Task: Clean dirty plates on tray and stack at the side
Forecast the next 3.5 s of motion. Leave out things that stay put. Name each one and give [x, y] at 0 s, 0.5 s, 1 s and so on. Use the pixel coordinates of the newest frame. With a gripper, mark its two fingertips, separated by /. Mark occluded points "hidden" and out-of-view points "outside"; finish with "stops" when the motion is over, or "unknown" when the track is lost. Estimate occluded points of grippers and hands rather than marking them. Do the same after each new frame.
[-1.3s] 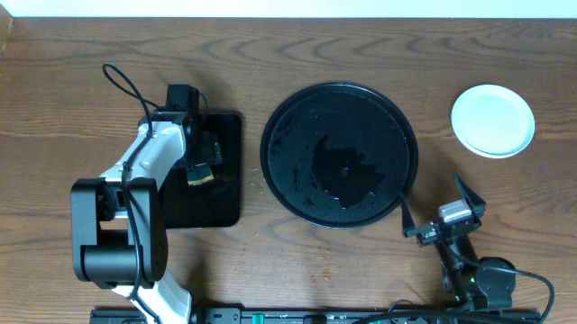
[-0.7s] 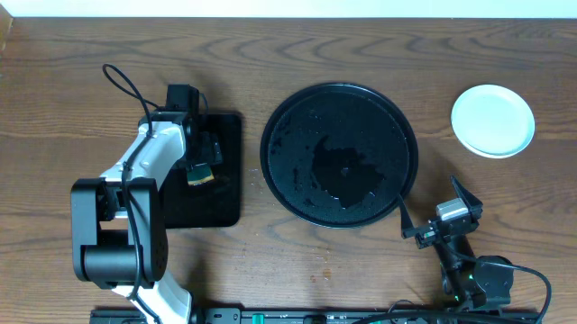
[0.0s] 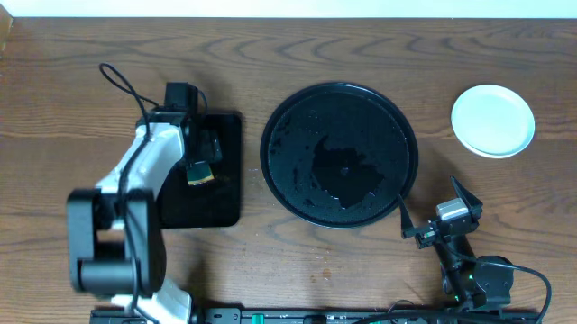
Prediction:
robot's left gripper: [170, 158]/[208, 152] [115, 128]/[167, 114] [129, 189]/[176, 177] [138, 171]/[182, 168] [160, 188]/[199, 181] stops

